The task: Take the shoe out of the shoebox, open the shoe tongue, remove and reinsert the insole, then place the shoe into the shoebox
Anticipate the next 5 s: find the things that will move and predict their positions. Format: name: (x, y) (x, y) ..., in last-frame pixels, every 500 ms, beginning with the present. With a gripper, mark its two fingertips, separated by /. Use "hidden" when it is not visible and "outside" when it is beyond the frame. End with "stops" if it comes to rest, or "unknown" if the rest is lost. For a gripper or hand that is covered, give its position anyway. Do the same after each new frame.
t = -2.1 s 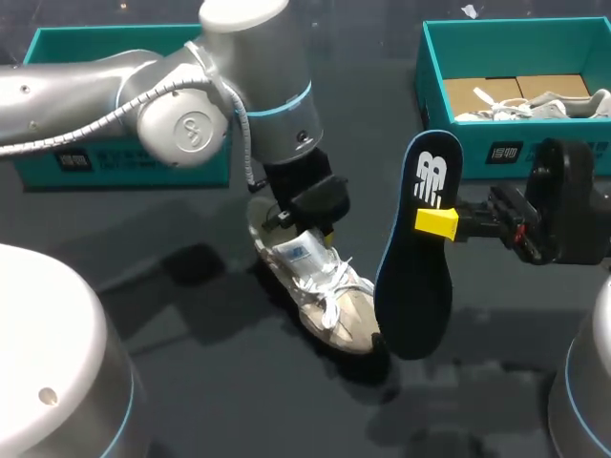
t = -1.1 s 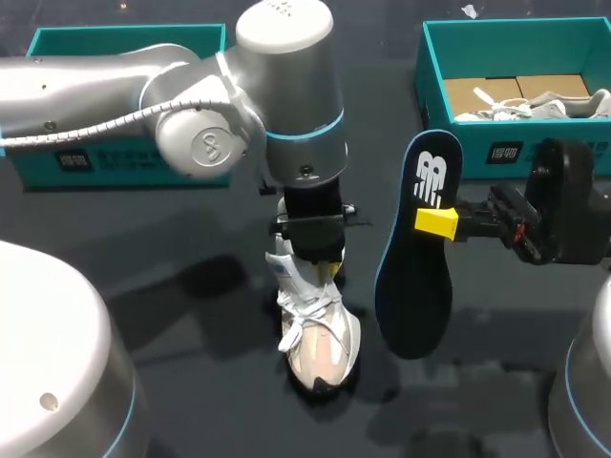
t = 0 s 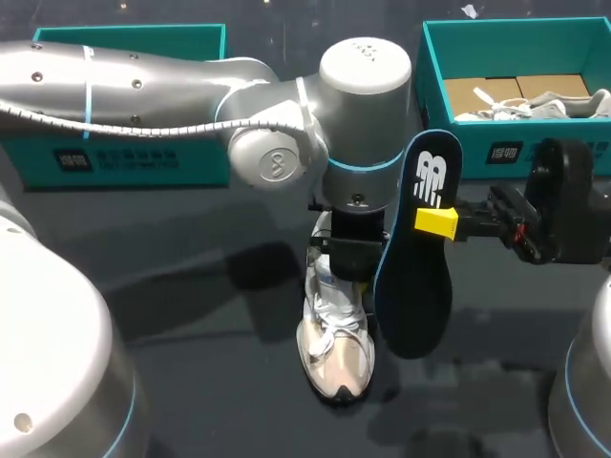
black and blue insole: (419, 247) (419, 247) (419, 247) (431, 229) (447, 206) (462, 183) (463, 173) (458, 165) (454, 160) (444, 158) (424, 153)
robot's left gripper: (355, 289)/(354, 289) (394, 262)/(357, 267) (395, 197)/(345, 223) (391, 183)/(344, 214) (382, 146)/(346, 186) (360, 127)/(338, 171) (358, 128)/(341, 172) (350, 125)/(336, 171) (342, 124)/(332, 169) (341, 124)/(330, 169) (336, 111)/(328, 155)
robot's right gripper: (414, 219)/(413, 217) (414, 219)/(413, 217) (414, 219)/(413, 217) (414, 219)/(413, 217) (424, 208)/(423, 207) (462, 145)/(461, 144) (461, 132)/(459, 133) (454, 127)/(453, 128) (449, 119)/(447, 120) (446, 119)/(445, 120) (419, 90)/(419, 92)

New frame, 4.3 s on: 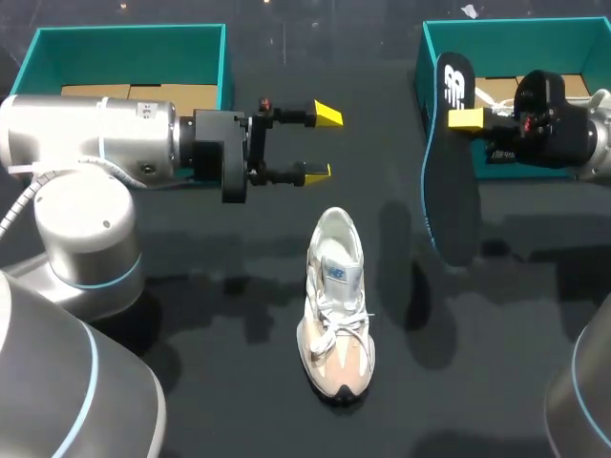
black and blue insole: (452, 160) (432, 155) (413, 149) (397, 147) (386, 151) (375, 154) (372, 155) (371, 157) (369, 157) (360, 155) (337, 167)
robot's left gripper: (340, 124)/(330, 169) (334, 114)/(326, 159) (341, 114)/(332, 158) (353, 112)/(343, 157) (365, 120)/(358, 156) (368, 130)/(364, 150) (367, 136)/(365, 148) (368, 140)/(366, 148) (370, 144)/(368, 149) (369, 147)/(368, 149) (336, 160)/(335, 162)
robot's right gripper: (447, 119)/(446, 120) (428, 102)/(427, 104) (415, 95)/(414, 96) (387, 101)/(387, 103) (370, 111)/(370, 113) (359, 114)/(359, 116) (356, 116)/(357, 118) (356, 118)/(356, 120) (356, 117)/(356, 120) (359, 114)/(359, 122) (391, 116)/(387, 157)

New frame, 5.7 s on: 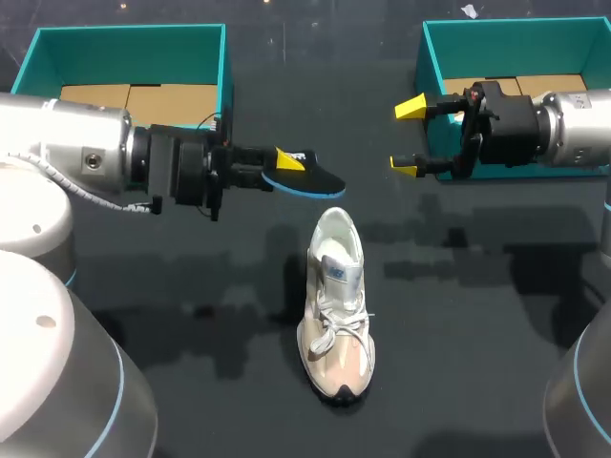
black and blue insole: (303, 175) (289, 151) (275, 127) (267, 121) (287, 136) (304, 156) (321, 162) (325, 163) stops
robot's left gripper: (301, 171)/(301, 175) (294, 159)/(294, 163) (273, 141)/(273, 145) (268, 133)/(267, 135) (290, 138)/(290, 138) (306, 146)/(307, 145) (322, 150)/(323, 147) (327, 150)/(328, 148) stops
robot's right gripper: (394, 115)/(390, 159) (394, 115)/(390, 159) (394, 115)/(390, 159) (394, 115)/(390, 159) (394, 115)/(390, 159) (394, 115)/(390, 159) (391, 120)/(392, 161) (382, 99)/(400, 144) (350, 68)/(390, 113) (311, 68)/(371, 100) (286, 81)/(354, 96)

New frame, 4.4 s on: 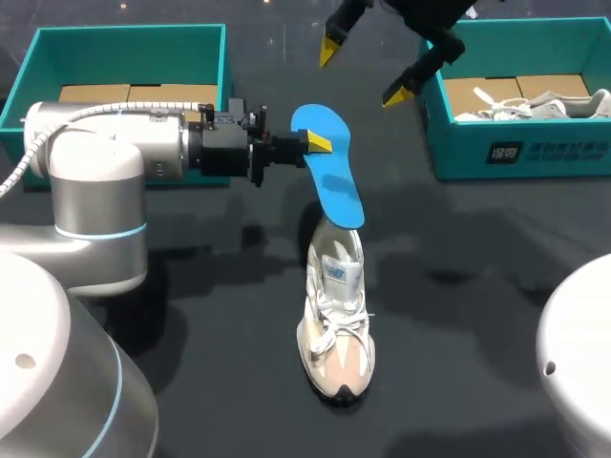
black and blue insole: (328, 164) (328, 164) (328, 164) (328, 164) (328, 164) (328, 164) (328, 164) (328, 164) (328, 164) (328, 164) (315, 137)
robot's left gripper: (330, 150)/(330, 148) (330, 150)/(330, 148) (330, 150)/(330, 148) (330, 150)/(330, 148) (330, 150)/(330, 148) (330, 150)/(330, 148) (330, 150)/(330, 148) (330, 150)/(330, 148) (330, 150)/(330, 148) (330, 150)/(330, 148) (321, 122)/(321, 120)
robot's right gripper: (319, 66)/(375, 101) (290, 78)/(356, 96) (278, 91)/(349, 96) (284, 78)/(354, 84) (324, 76)/(388, 97) (352, 90)/(404, 122) (370, 107)/(407, 149) (375, 113)/(392, 161) (380, 119)/(389, 167) stops

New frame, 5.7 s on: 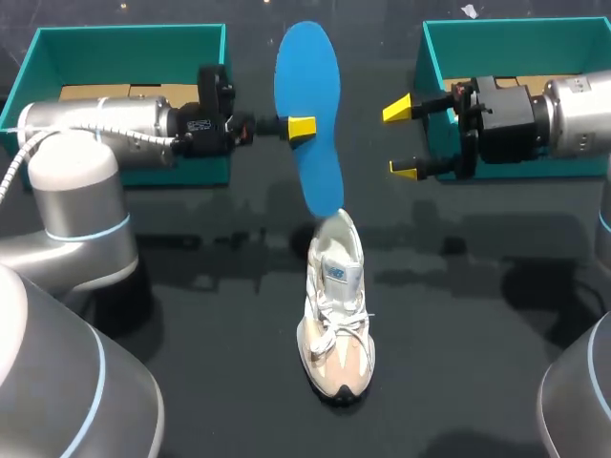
black and blue insole: (311, 114) (306, 93) (303, 86) (303, 97) (304, 103) (307, 105) (323, 110) (337, 113) (345, 115) stops
robot's left gripper: (315, 124)/(314, 125) (310, 108)/(310, 110) (307, 101)/(307, 104) (307, 101)/(307, 105) (306, 105)/(306, 108) (311, 100)/(310, 103) (325, 106)/(325, 109) (338, 109)/(337, 112) (344, 111)/(344, 113) stops
robot's right gripper: (382, 119)/(389, 164) (382, 119)/(389, 164) (382, 119)/(388, 164) (382, 119)/(388, 164) (382, 119)/(388, 164) (382, 119)/(389, 164) (376, 116)/(384, 157) (360, 116)/(367, 150) (348, 124)/(353, 145) (342, 129)/(345, 141) (339, 135)/(340, 137)

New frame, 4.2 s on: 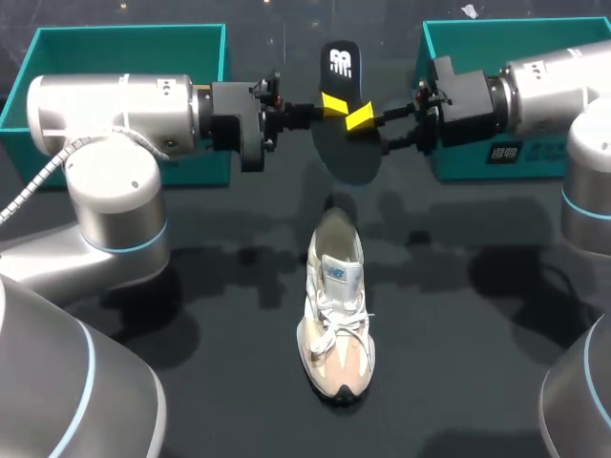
black and blue insole: (346, 116) (347, 118) (349, 119) (354, 121) (362, 119) (366, 114) (368, 114) (366, 120) (363, 128) (359, 131) (353, 136)
robot's left gripper: (346, 112)/(345, 114) (347, 112)/(346, 114) (346, 112)/(344, 122) (312, 97)/(300, 137) (302, 100)/(289, 146) (292, 104)/(270, 157) (292, 122)/(262, 174) (266, 135)/(239, 186) (264, 175)/(248, 224) (259, 184)/(248, 232) (270, 207)/(262, 254)
robot's right gripper: (345, 126)/(350, 143) (340, 131)/(342, 140) (339, 135)/(340, 137) (353, 137)/(353, 139) (356, 138)/(356, 139) (361, 134)/(361, 136) (361, 138)/(362, 139) (367, 144)/(368, 145) (359, 155)/(359, 155) (356, 153)/(356, 154) (343, 167)/(343, 167)

